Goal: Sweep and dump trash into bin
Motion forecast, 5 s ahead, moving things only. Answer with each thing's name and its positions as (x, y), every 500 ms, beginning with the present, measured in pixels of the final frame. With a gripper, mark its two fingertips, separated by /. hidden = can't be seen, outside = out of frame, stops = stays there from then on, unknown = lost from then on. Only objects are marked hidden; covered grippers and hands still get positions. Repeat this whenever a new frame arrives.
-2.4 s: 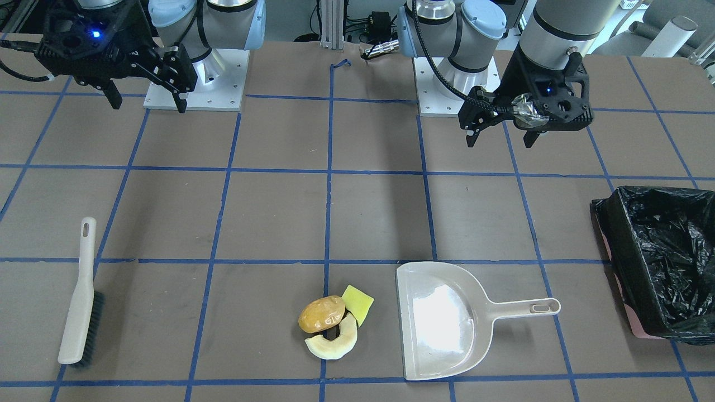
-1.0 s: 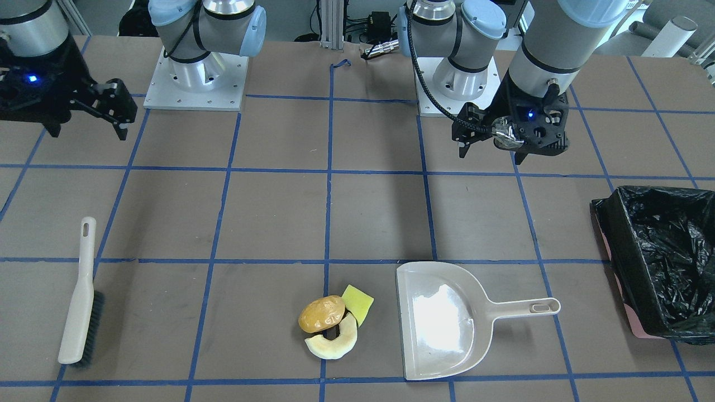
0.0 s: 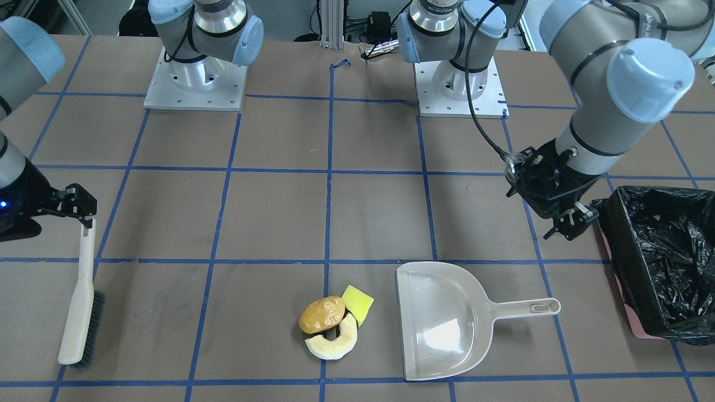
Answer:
white hand brush: (82, 299) (82, 299) (82, 299) (82, 299) (82, 299) (83, 300) (92, 301) (137, 302) (206, 296) (241, 296) (274, 296)
robot's left gripper: (546, 243)/(515, 203) (553, 285)/(538, 241) (565, 305)/(551, 260) (562, 318)/(548, 272) (557, 324)/(544, 278) (544, 333)/(532, 289) (536, 331)/(523, 290) (531, 327)/(521, 295) (526, 319)/(521, 304) stops
robot's right gripper: (89, 230)/(34, 238) (100, 243)/(52, 251) (108, 242)/(65, 250) (105, 243)/(69, 249) (103, 243)/(75, 248) (96, 244)/(84, 247) (104, 246)/(91, 247) (153, 247)/(140, 247) (222, 241)/(209, 241) (264, 240)/(252, 239) (290, 241)/(278, 240)

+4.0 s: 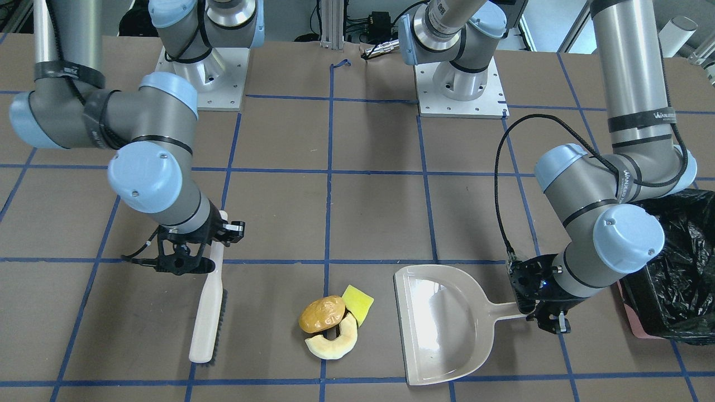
white hand brush: (210, 296) (243, 296) (276, 296) (310, 295) (349, 292) (379, 287) (401, 282) (411, 277) (325, 274) (239, 270) (157, 270)
white dustpan: (456, 322) (455, 321) (453, 320) (452, 319) (452, 319) (452, 319) (452, 319) (454, 319) (478, 305) (503, 291) (547, 267)
golden-brown bread roll: (322, 314) (325, 313) (329, 311) (339, 311) (374, 314) (401, 318) (422, 324) (442, 321) (466, 307) (489, 294) (534, 270)
yellow sponge piece: (356, 303) (359, 301) (361, 300) (367, 297) (386, 285) (405, 280) (424, 281) (443, 285) (469, 274) (496, 262) (540, 241)
pale crescent-shaped food piece: (334, 341) (335, 341) (336, 341) (344, 342) (381, 348) (406, 355) (421, 362) (440, 354) (462, 340) (483, 326) (526, 301)
robot's left gripper: (526, 319)/(521, 304) (527, 319)/(522, 303) (528, 318)/(523, 302) (523, 319)/(519, 303) (522, 319)/(518, 303) (522, 320)/(518, 304) (522, 320)/(518, 304) (522, 320)/(517, 304) (527, 319)/(523, 303) (549, 317)/(546, 301) (622, 292)/(619, 276)
robot's right gripper: (225, 241)/(213, 241) (266, 240)/(254, 239) (292, 242)/(280, 241) (321, 244)/(310, 243) (360, 246)/(349, 244) (403, 240)/(391, 238) (437, 229)/(425, 228) (424, 222)/(412, 220) (379, 216)/(367, 214) (274, 210)/(261, 208) (175, 213)/(162, 212)

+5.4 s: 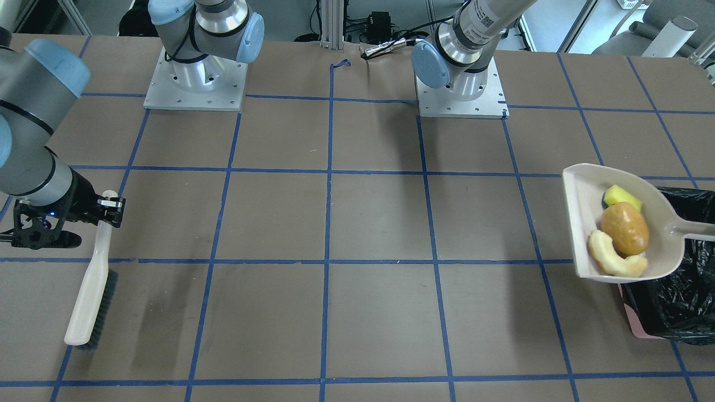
white hand brush: (94, 276) (87, 282) (82, 287) (83, 292) stops
white dustpan: (633, 224) (681, 208) (713, 201) (714, 215) (714, 226) (714, 231) (714, 234) (714, 233) (714, 230) (708, 226) (639, 258)
golden-brown bread roll: (624, 228) (673, 210) (706, 199) hidden hidden hidden (654, 243) stops
yellow sponge piece: (621, 200) (673, 184) (707, 174) hidden hidden hidden (687, 242) (688, 247) (689, 252) stops
pale crescent-shaped food piece: (613, 257) (659, 236) (690, 222) hidden hidden hidden (669, 274) (665, 290) (661, 304) stops
robot's left gripper: (708, 252)/(702, 236) outside outside outside outside outside outside outside outside outside outside
robot's right gripper: (120, 222)/(107, 222) (103, 231)/(91, 231) (103, 240)/(90, 240) (105, 242)/(92, 242) (108, 241)/(87, 242) (102, 224)/(54, 224) (76, 168)/(20, 164) (134, 153)/(76, 146) (181, 136)/(124, 136) (189, 132)/(134, 134) (187, 132)/(131, 132)

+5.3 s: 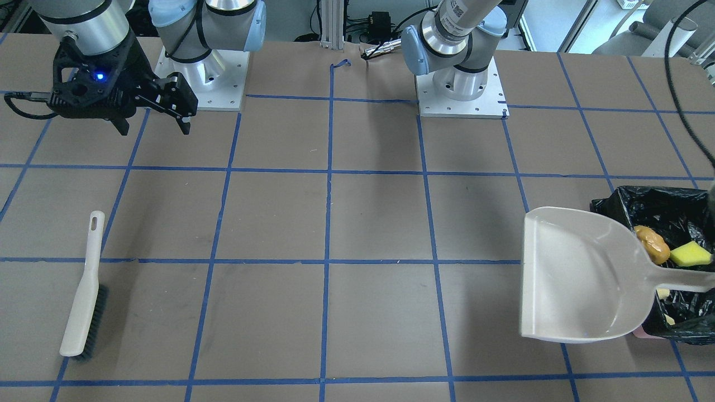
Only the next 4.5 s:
white dustpan: (599, 276) (517, 308) (490, 312) (469, 312) (469, 316) stops
robot's left gripper: (714, 298)/(708, 279) (609, 320)/(604, 302) (559, 323)/(556, 306) (542, 326)/(539, 310) (539, 332)/(537, 315) (541, 338)/(538, 317) (552, 340)/(541, 306) (550, 315)/(524, 278) (557, 235)/(509, 197) (540, 160)/(484, 140)
robot's right gripper: (186, 131)/(130, 131) (185, 131)/(129, 132) (185, 131)/(129, 132) (185, 132)/(129, 132) (187, 132)/(131, 132) (186, 130)/(131, 130) (186, 127)/(130, 127) (187, 117)/(130, 118) (187, 109)/(131, 110) (187, 109)/(130, 110)

